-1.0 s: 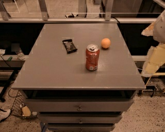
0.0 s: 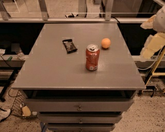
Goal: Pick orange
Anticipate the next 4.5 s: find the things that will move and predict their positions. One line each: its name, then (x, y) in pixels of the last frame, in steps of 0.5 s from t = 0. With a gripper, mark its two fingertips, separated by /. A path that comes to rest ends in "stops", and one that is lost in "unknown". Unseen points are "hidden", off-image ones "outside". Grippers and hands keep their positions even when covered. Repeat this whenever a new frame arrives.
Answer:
orange: (106, 43) (106, 43) (106, 43) (106, 43) (106, 43) (106, 43) (105, 43) (105, 44) (103, 43) (106, 36)
robot gripper: (142, 60)/(141, 26) (134, 56)/(138, 27) (126, 51)/(136, 27) (119, 49)/(132, 29) (112, 49)/(123, 33) (106, 49)/(114, 37) (103, 49)/(109, 39) (102, 48)/(107, 40) (100, 47)/(104, 40) (102, 40)/(107, 33)

